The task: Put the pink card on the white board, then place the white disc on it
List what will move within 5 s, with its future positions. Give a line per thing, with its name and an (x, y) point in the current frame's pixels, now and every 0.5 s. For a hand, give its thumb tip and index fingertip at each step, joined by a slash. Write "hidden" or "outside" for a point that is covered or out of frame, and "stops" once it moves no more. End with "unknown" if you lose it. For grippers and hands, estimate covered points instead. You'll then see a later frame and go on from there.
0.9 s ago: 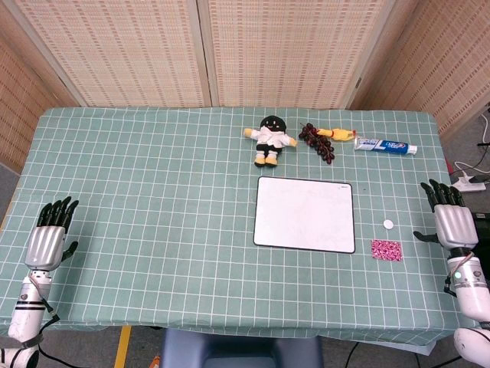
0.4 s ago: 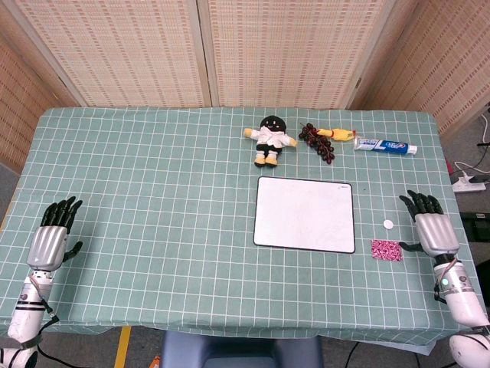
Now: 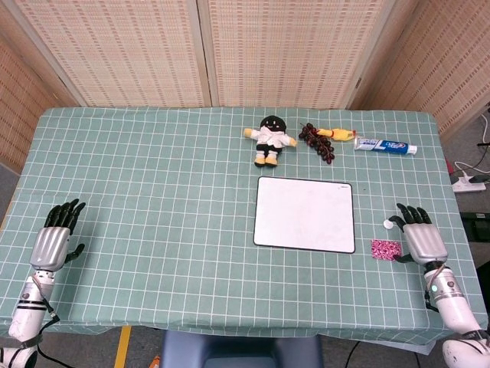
pink patterned card: (387, 250) (387, 250) (387, 250) (387, 250) (386, 251) (383, 248) (352, 219) (322, 212) (311, 211) stops
right hand: (394, 256)/(389, 219) (393, 265)/(392, 234) (390, 263)/(388, 234) (389, 263)/(388, 237) (388, 263)/(388, 240) (385, 261)/(385, 238) (357, 230)/(354, 207) (326, 223)/(323, 202) (317, 220)/(313, 192) (355, 216)/(353, 190) (389, 227)/(391, 205)

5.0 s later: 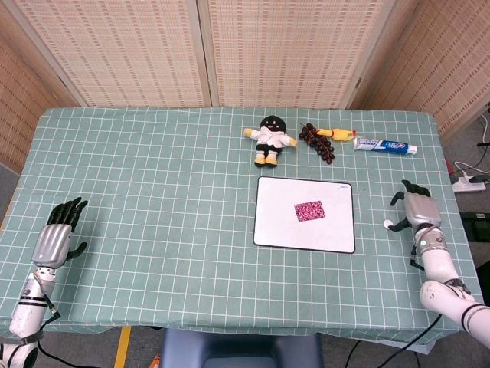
white disc: (388, 224) (388, 224) (388, 224) (388, 224) (388, 224) (388, 224) (388, 224) (372, 217) (332, 207) (317, 210) (313, 211)
left hand: (86, 243)/(87, 201) (86, 243)/(87, 201) (85, 243)/(87, 201) (86, 243)/(87, 201) (86, 243)/(87, 201) (85, 243)/(86, 200) (85, 243)/(86, 200) (84, 243)/(84, 200) (81, 241)/(80, 199) (78, 240)/(75, 197) (77, 239)/(74, 196)
right hand: (389, 227)/(391, 205) (393, 228)/(395, 211) (390, 229)/(393, 212) (388, 228)/(390, 213) (387, 229)/(390, 215) (386, 229)/(388, 217) (386, 230)/(388, 219) (371, 223)/(373, 212) (332, 213)/(332, 201) (317, 216)/(316, 204) (316, 221)/(311, 194)

